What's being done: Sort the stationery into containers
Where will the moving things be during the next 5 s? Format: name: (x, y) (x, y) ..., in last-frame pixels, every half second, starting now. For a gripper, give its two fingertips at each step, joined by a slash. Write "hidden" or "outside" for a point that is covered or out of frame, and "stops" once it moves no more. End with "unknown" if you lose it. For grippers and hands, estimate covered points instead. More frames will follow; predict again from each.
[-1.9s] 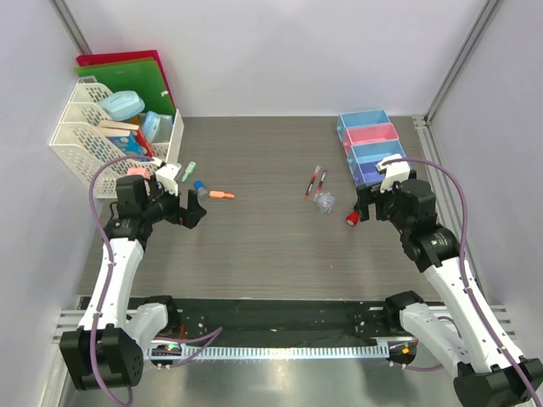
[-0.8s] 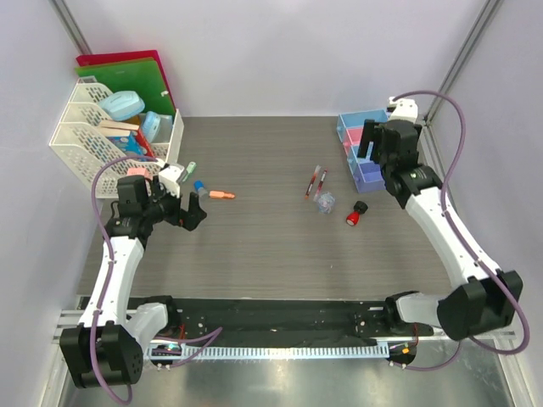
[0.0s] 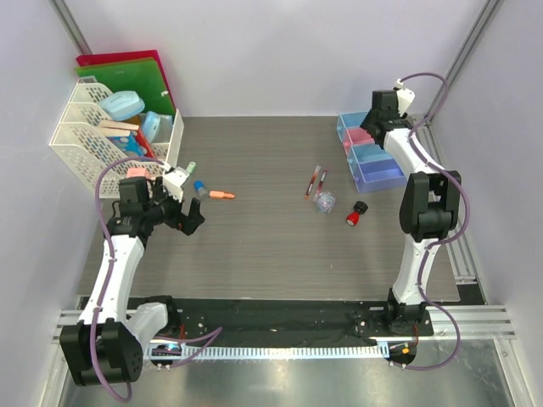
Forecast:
blue, pink and purple compartment organizer: (372, 149) (371, 149) (364, 147) (343, 142) (315, 141) (295, 144) (285, 146) stops
orange-tipped pen: (312, 182) (312, 182) (312, 182) (312, 182) (311, 183) (306, 187) (304, 190) stops
left gripper: (196, 198)/(204, 220) (196, 202)/(201, 223) (196, 205)/(200, 225) (197, 209)/(200, 228) (198, 212)/(200, 232) (198, 213)/(200, 233) (198, 214)/(199, 234) (198, 214)/(200, 234) (197, 199)/(201, 222) (194, 155)/(198, 184) (207, 150)/(210, 184)
right gripper: (362, 127)/(373, 140) (357, 137)/(367, 147) (350, 140)/(358, 148) (328, 140)/(336, 146) (299, 140)/(308, 146) (277, 142)/(287, 151) (265, 143)/(277, 154) (262, 146)/(275, 157) (258, 131)/(278, 153) (279, 145)/(299, 169) (288, 153)/(308, 177)

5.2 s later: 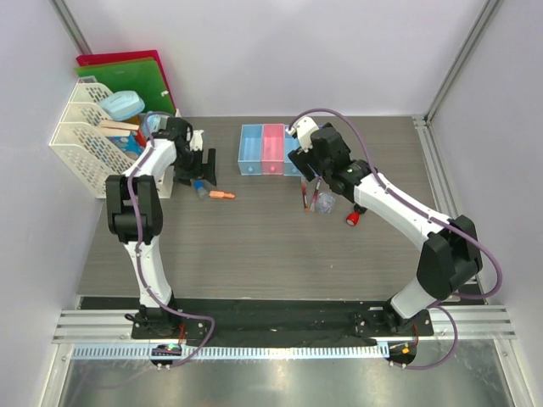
small blue-capped bottle: (201, 190) (201, 190) (201, 190) (201, 190) (200, 191) hidden hidden hidden hidden hidden (235, 173)
left gripper: (212, 150)/(214, 185) (211, 191)/(189, 192) (209, 187)/(190, 186) (208, 190)/(192, 189) (207, 193)/(193, 191) (208, 187)/(197, 189) (215, 182)/(203, 184) (217, 178)/(206, 180) (217, 180)/(206, 182) (214, 177)/(209, 179) (230, 172)/(241, 180)
right gripper: (290, 155)/(311, 180) (290, 160)/(311, 184) (290, 161)/(311, 186) (290, 163)/(311, 187) (289, 164)/(311, 187) (289, 164)/(311, 189) (289, 167)/(309, 191) (288, 169)/(309, 192) (288, 169)/(309, 192) (286, 168)/(306, 192) (277, 167)/(296, 191)

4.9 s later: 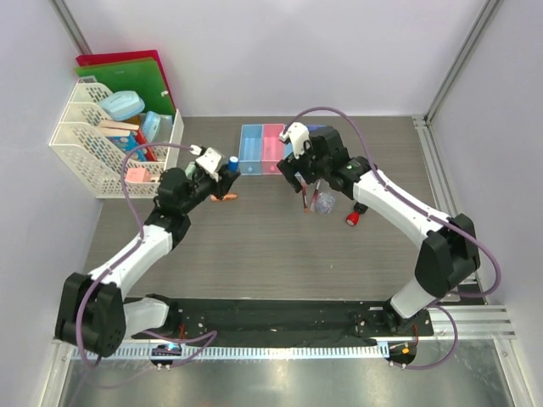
small blue-capped bottle: (232, 166) (244, 196) (249, 209) (247, 215) (248, 213) (250, 211) hidden hidden hidden hidden hidden
left gripper: (227, 166)/(238, 173) (241, 192)/(249, 204) (246, 204)/(254, 218) (248, 208)/(255, 222) (248, 208)/(254, 222) (248, 204)/(254, 229) (238, 210)/(245, 236) (223, 233)/(230, 245) (221, 233)/(228, 247) stops
right gripper: (279, 165)/(298, 192) (268, 177)/(289, 188) (252, 198)/(273, 201) (252, 209)/(270, 210) (251, 212)/(264, 213) (250, 208)/(261, 210) (252, 180)/(262, 184) (276, 136)/(283, 141) (271, 136)/(277, 142) (269, 142)/(277, 147) (263, 137)/(275, 150)

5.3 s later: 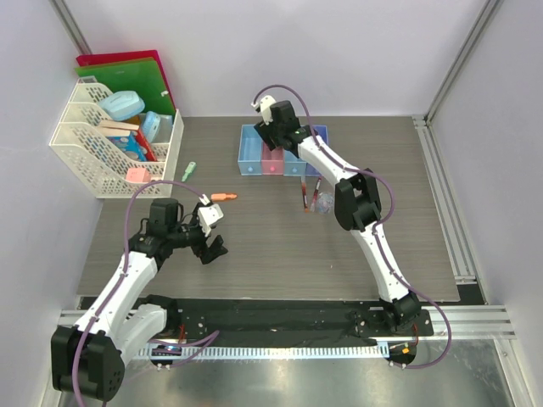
blue, pink and purple compartment organizer: (283, 150) (283, 150) (283, 150) (283, 150) (283, 150) (284, 151) (285, 158) (286, 164) stops
small blue-capped bottle: hidden (277, 141) (277, 141) (277, 141) (277, 141) (278, 142) (280, 149) (281, 155) stops
orange-tipped pen: (305, 193) (305, 193) (305, 193) (305, 193) (305, 193) (304, 195) (300, 204) (296, 211) stops
red pen with clear cap: (316, 194) (316, 194) (316, 194) (316, 194) (316, 194) (316, 196) (311, 205) (306, 211) stops
left gripper: (220, 236)/(227, 251) (222, 211)/(227, 227) (229, 160)/(232, 180) (249, 135)/(251, 156) (269, 136)/(267, 158) (275, 147)/(269, 169) (276, 156)/(269, 179) (278, 161)/(270, 185) (274, 160)/(269, 184) (265, 167)/(261, 190) (256, 186)/(248, 208)
right gripper: (257, 129)/(272, 149) (275, 120)/(289, 145) (294, 119)/(304, 146) (296, 127)/(305, 155) (294, 133)/(303, 161) (294, 136)/(302, 164) (294, 144)/(303, 172) (291, 150)/(301, 178) (304, 143)/(312, 172) (329, 154)/(341, 180) (341, 204)/(368, 215)

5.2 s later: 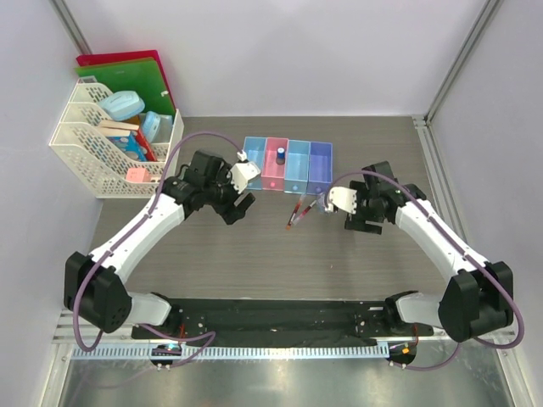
left gripper: (251, 195)/(243, 215) (247, 203)/(236, 224) (247, 203)/(235, 225) (246, 203)/(234, 225) (245, 205)/(233, 227) (244, 207)/(232, 228) (244, 207)/(232, 228) (244, 208)/(232, 229) (245, 208)/(233, 230) (245, 209)/(233, 230) (241, 215)/(229, 236)
right gripper: (347, 226)/(380, 231) (343, 233)/(377, 228) (338, 233)/(369, 226) (334, 226)/(363, 221) (333, 205)/(357, 209) (358, 181)/(365, 190) (357, 180)/(363, 189) (359, 178)/(367, 190) (360, 177)/(374, 186) (355, 145)/(363, 167) (345, 150)/(357, 178)

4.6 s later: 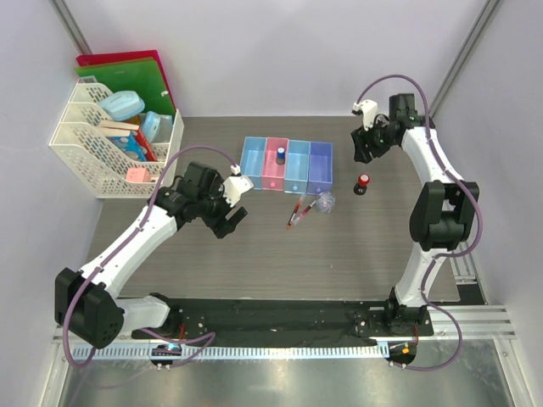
red and black stamp: (361, 185) (361, 185) (361, 185) (361, 186) (354, 163) (301, 151) (282, 157) (278, 164) (276, 167) (273, 169) (271, 170)
left gripper: (245, 209)/(233, 230) (239, 217)/(228, 237) (225, 200)/(215, 223) (218, 188)/(210, 213) (223, 188)/(214, 209) (225, 191)/(216, 210) (230, 189)/(220, 206) (228, 191)/(222, 202) (227, 187)/(221, 199) (225, 184)/(220, 196) (224, 181)/(219, 194)
right gripper: (354, 135)/(360, 161) (343, 155)/(356, 183) (345, 157)/(357, 183) (352, 174)/(364, 181) (348, 155)/(358, 159) (295, 145)/(307, 150) (276, 151)/(289, 157) (273, 157)/(285, 162) (268, 161)/(282, 167) (264, 163)/(278, 171) (254, 153)/(276, 173)

